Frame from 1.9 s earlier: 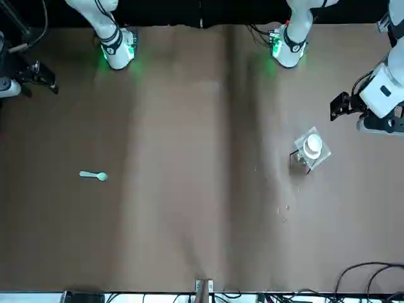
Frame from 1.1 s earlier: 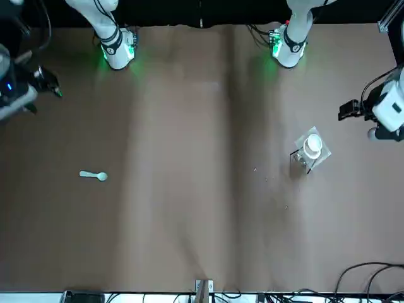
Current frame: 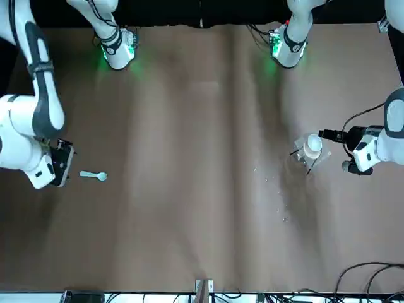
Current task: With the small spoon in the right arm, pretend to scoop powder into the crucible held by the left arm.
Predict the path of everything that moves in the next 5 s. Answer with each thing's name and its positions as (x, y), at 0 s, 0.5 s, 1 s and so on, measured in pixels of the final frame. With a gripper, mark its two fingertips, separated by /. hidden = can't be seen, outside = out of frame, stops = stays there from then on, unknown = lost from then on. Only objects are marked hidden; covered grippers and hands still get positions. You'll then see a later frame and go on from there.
small pale green spoon: (94, 175) (94, 175) (94, 175) (94, 175) (94, 175) (94, 177) (94, 179) (93, 180) (98, 170) (123, 158) (156, 145)
small white crucible: (314, 143) (314, 143) (314, 143) (314, 143) (314, 143) (313, 143) (313, 143) (306, 146) (279, 145) (258, 144) (242, 144)
left gripper: (72, 160)/(76, 153) (80, 176)/(83, 165) (81, 178)/(84, 168) (84, 179)/(86, 169) (86, 178)/(88, 170) (86, 179)/(87, 174) (85, 181)/(86, 177) (85, 181)/(86, 177) (91, 171)/(92, 167) (116, 157)/(118, 153) (149, 142)/(151, 138)
right gripper: (319, 136)/(319, 131) (316, 142)/(316, 138) (314, 144)/(315, 140) (313, 144)/(315, 140) (314, 144)/(315, 140) (315, 145)/(315, 141) (316, 145)/(317, 142) (309, 147)/(309, 144) (282, 146)/(282, 143) (262, 145)/(262, 142) (246, 145)/(246, 142)

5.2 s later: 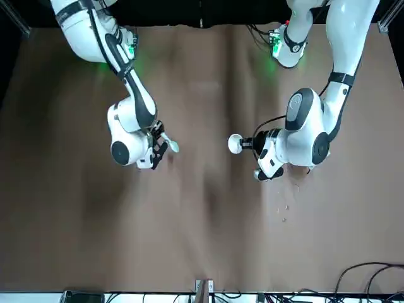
small pale green spoon: (169, 140) (178, 136) (179, 146) (175, 156) (179, 157) (190, 141) (196, 133) (201, 126) (206, 120) (205, 120) (181, 132)
small white crucible: (235, 144) (236, 145) (236, 145) (236, 145) (230, 146) (217, 146) (213, 147) (210, 147) (208, 147) (209, 148) (222, 152)
left gripper: (162, 136)/(165, 132) (172, 131)/(175, 128) (174, 140)/(178, 136) (169, 148)/(174, 146) (174, 148)/(178, 145) (186, 130)/(189, 126) (194, 122)/(196, 117) (200, 116)/(201, 111) (206, 110)/(207, 105) (205, 112)/(206, 107) (179, 123)/(179, 119)
right gripper: (239, 145)/(240, 141) (240, 145)/(241, 142) (240, 145)/(241, 142) (240, 145)/(241, 142) (234, 146)/(235, 143) (220, 146)/(221, 143) (216, 146)/(216, 142) (214, 146)/(214, 142) (211, 146)/(211, 142) (212, 147)/(212, 143) (226, 151)/(226, 148)

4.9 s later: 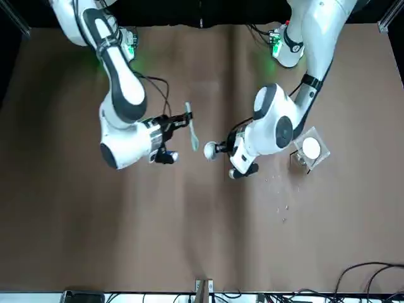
small pale green spoon: (192, 128) (150, 145) (116, 165) (99, 175) (95, 176) stops
small white crucible: (211, 151) (250, 155) (289, 151) (306, 144) (310, 142) stops
left gripper: (191, 118)/(191, 114) (146, 137)/(147, 132) (109, 160)/(112, 156) (91, 173)/(93, 169) (88, 175)/(90, 171) (85, 175)/(87, 170) (85, 172)/(89, 163) (88, 164)/(92, 155) (85, 147)/(86, 140) (80, 128)/(81, 122) (77, 114)/(79, 108)
right gripper: (215, 150)/(215, 146) (255, 154)/(255, 151) (292, 151)/(293, 148) (309, 146)/(309, 143) (312, 144)/(313, 140) (315, 144)/(316, 140) (317, 148)/(317, 144) (318, 155)/(319, 150) (308, 157)/(308, 151) (326, 138)/(325, 132) (330, 126)/(330, 120)

